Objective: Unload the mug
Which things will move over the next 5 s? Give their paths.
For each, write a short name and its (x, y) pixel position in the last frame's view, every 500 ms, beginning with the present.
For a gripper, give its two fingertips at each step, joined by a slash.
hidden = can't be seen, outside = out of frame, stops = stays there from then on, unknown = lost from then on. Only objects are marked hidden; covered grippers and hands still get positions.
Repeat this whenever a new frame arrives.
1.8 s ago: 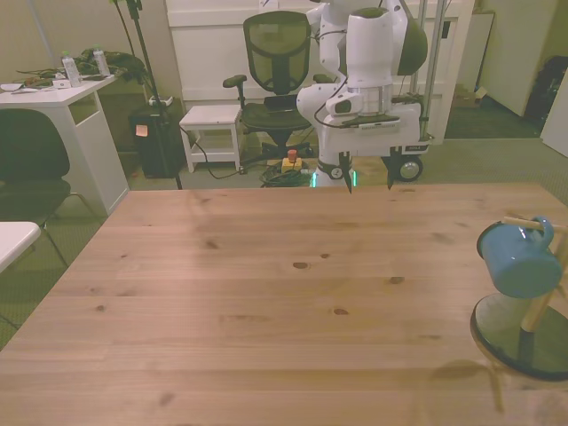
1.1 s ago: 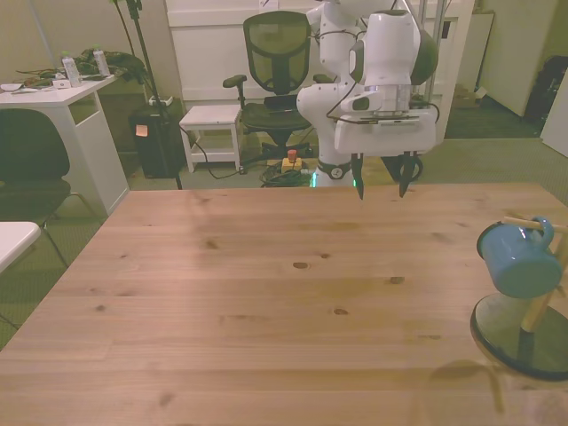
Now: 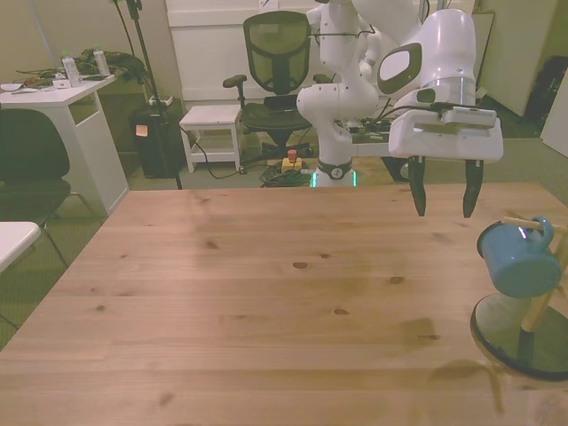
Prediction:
blue mug: (520, 258) (520, 258) (520, 258) (520, 258) (520, 258) (521, 259) (522, 259) (524, 258) (522, 253) (523, 246) (523, 240)
gripper: (425, 211)/(466, 212) (421, 212)/(465, 219) (436, 230)/(483, 238) (455, 243)/(504, 249) (469, 249)/(518, 254) (466, 253)/(517, 259) (479, 255)/(509, 258) (486, 255)/(503, 257) (494, 255)/(494, 255) (496, 249)/(496, 249) (498, 241)/(498, 241)

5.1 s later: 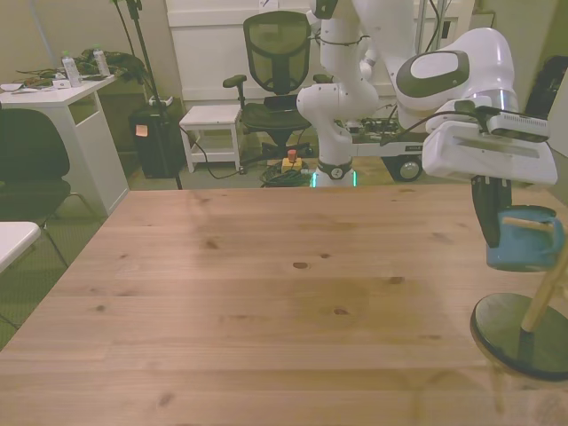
blue mug: (524, 239) (522, 231) (508, 226) (490, 220) (461, 214) (402, 209) (350, 207) (329, 206) (318, 218) (313, 237) (311, 246)
gripper: (499, 239)/(499, 239) (498, 230)/(498, 230) (484, 225)/(484, 225) (469, 220)/(469, 220) (440, 214)/(440, 214) (380, 205)/(380, 205) (323, 220)/(323, 220) (292, 199)/(292, 199) (294, 223)/(294, 223) (293, 243)/(293, 243) (292, 249)/(292, 249)

